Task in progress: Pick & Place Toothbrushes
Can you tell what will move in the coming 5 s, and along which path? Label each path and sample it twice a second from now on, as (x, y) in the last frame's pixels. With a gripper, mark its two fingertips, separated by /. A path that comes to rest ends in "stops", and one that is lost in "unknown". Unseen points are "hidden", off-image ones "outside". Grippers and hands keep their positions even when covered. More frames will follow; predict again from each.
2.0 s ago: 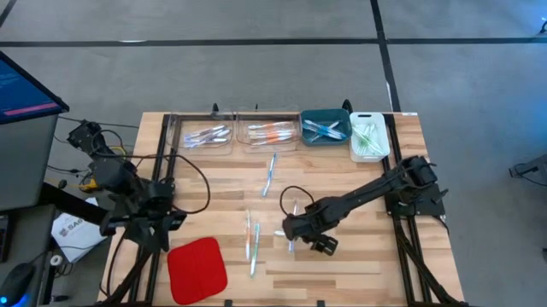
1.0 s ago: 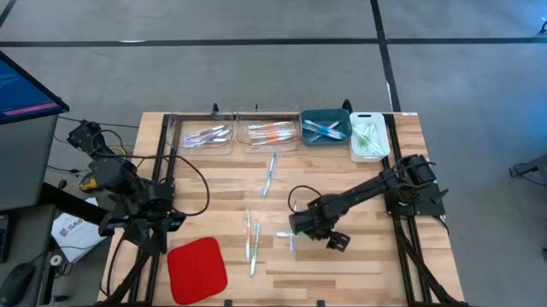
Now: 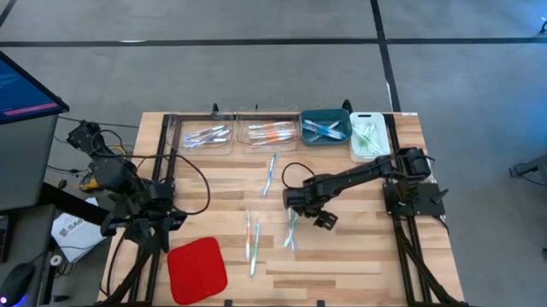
green toothbrush: (292, 227) (292, 227) (290, 226) (286, 231) (286, 238) (290, 238) (309, 214) (341, 159) (361, 137) (365, 138) (366, 139)
purple toothbrush: (291, 226) (291, 226) (287, 227) (280, 230) stops
robot's left gripper: (165, 253)/(156, 254) (165, 253)/(155, 255) (166, 254)/(157, 255) (167, 254)/(158, 256) (165, 256)/(155, 257) (164, 256)/(155, 257) (162, 257)/(153, 258) (201, 211)/(193, 213) (235, 163)/(233, 164) (249, 163)/(247, 163) (249, 162)/(247, 162)
robot's right gripper: (302, 216)/(314, 224) (295, 209)/(308, 215) (289, 209)/(301, 216) (288, 214)/(301, 220) (294, 221)/(295, 222) (296, 219)/(296, 219) (308, 190)/(308, 190) (337, 133)/(337, 133) (367, 111)/(367, 111) (369, 121)/(369, 121) (363, 122)/(363, 122)

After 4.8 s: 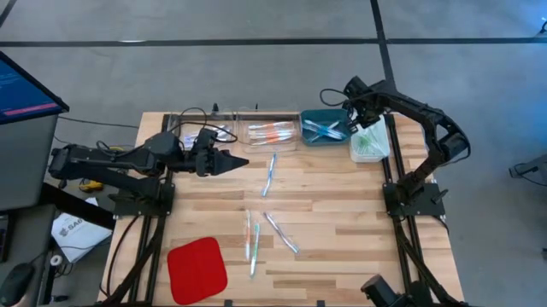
robot's left gripper: (249, 162)/(247, 162) (249, 165)/(246, 165) (248, 166)/(246, 166) (248, 168)/(246, 168) (248, 168)/(246, 168) (248, 168)/(246, 168) (248, 167)/(246, 168) (248, 164)/(246, 165) (247, 178)/(244, 180) (238, 204)/(235, 207) (235, 219)/(231, 222)
robot's right gripper: (366, 124)/(366, 124) (361, 120)/(361, 120) (361, 125)/(361, 125) (358, 125)/(358, 125) (359, 127)/(360, 126) (356, 132)/(363, 125) (358, 124)/(368, 117) (339, 131)/(349, 125) (303, 151)/(312, 148) (279, 154)/(284, 153) (255, 185)/(261, 182)

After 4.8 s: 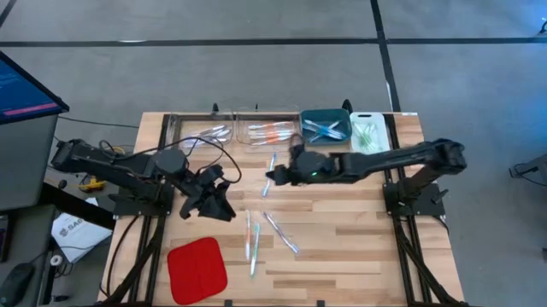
blue toothbrush: (270, 175) (270, 175) (270, 175) (270, 175) (273, 176) (276, 177) (276, 177) (276, 177) (281, 183) (286, 195) (285, 204)
robot's left gripper: (235, 216)/(232, 219) (231, 226)/(228, 229) (225, 235)/(222, 238) (229, 228)/(225, 232) (231, 225)/(228, 228) (231, 225)/(228, 228) (231, 224)/(228, 228) (230, 227)/(227, 230) (231, 224)/(228, 228) (233, 222)/(230, 225) (234, 221)/(231, 224)
robot's right gripper: (267, 173)/(273, 173) (258, 196)/(259, 187) (257, 168)/(257, 167) (265, 165)/(265, 165) (270, 173)/(270, 173) (278, 186)/(278, 186) (271, 171)/(271, 171) (274, 163)/(274, 163) (282, 167)/(282, 167) (288, 186)/(288, 186) (290, 188)/(290, 188)

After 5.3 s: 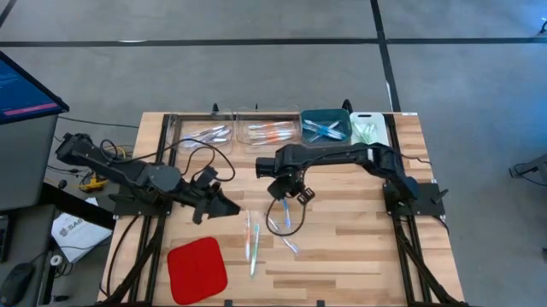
purple toothbrush: (281, 233) (281, 233) (281, 233) (281, 233) (281, 233) (281, 234) (280, 235) (280, 235) (280, 235) (260, 223) (250, 217)
blue toothbrush: (285, 205) (285, 200) (285, 200) (286, 198) (288, 203) (288, 209) (286, 213) (288, 213) (292, 215) (282, 207) (276, 185)
robot's left gripper: (240, 209)/(239, 212) (254, 209)/(254, 211) (268, 226)/(269, 228) (270, 222)/(270, 223) (269, 224)/(269, 225) stops
robot's right gripper: (293, 192)/(290, 189) (295, 195)/(285, 187) (292, 195)/(285, 186) (290, 190)/(285, 184) (296, 196)/(291, 190) (299, 202)/(296, 195) (294, 203)/(291, 197) (294, 201)/(289, 195) (299, 204)/(294, 198) (293, 203)/(291, 199) (301, 202)/(300, 201)

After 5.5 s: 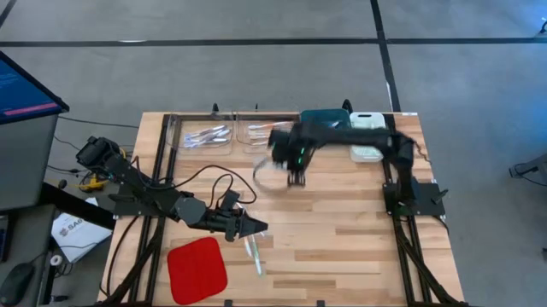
blue toothbrush: (275, 158) (312, 97) (319, 122) (320, 126) stops
robot's left gripper: (267, 226)/(267, 228) (268, 226)/(267, 227) (268, 225)/(268, 226) (271, 217)/(271, 218) (272, 216)/(272, 217) (272, 217)/(272, 218) (271, 219)/(271, 221) (271, 219)/(271, 220) (271, 220)/(271, 221) (273, 216)/(273, 218) (240, 226)/(234, 228)
robot's right gripper: (292, 173)/(292, 173) (319, 112)/(319, 112) (332, 126)/(332, 126) (338, 137)/(338, 136) (333, 134)/(335, 128) (325, 139)/(329, 135) (323, 157)/(323, 157) (318, 147)/(318, 147) (317, 138)/(317, 138) (320, 139)/(320, 139) (299, 178)/(299, 178)

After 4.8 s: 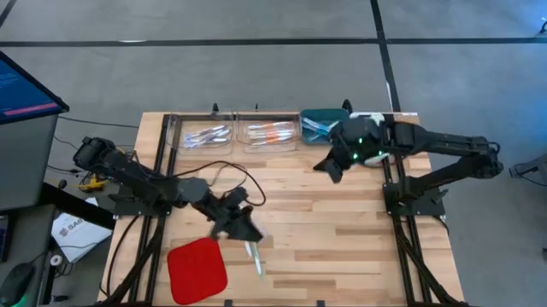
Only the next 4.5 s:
purple toothbrush: (250, 217) (250, 217) (250, 217) (250, 217) (250, 217) (257, 219) (265, 220) (270, 226) (276, 233) (281, 239)
robot's left gripper: (263, 238)/(261, 240) (219, 209)/(211, 212) (231, 230)/(228, 233) (229, 241)/(229, 242) (224, 218)/(224, 218) (230, 203)/(230, 203) (260, 199)/(260, 199) (282, 211)/(282, 211) (280, 231)/(280, 231) (273, 225)/(273, 225)
robot's right gripper: (314, 168)/(314, 168) (285, 185)/(285, 185) (267, 200)/(267, 200) (269, 198)/(269, 198) (273, 206)/(273, 206) (273, 210)/(273, 210) (274, 213)/(274, 213) (280, 223)/(280, 223) (289, 203)/(289, 203) (302, 218)/(302, 218)

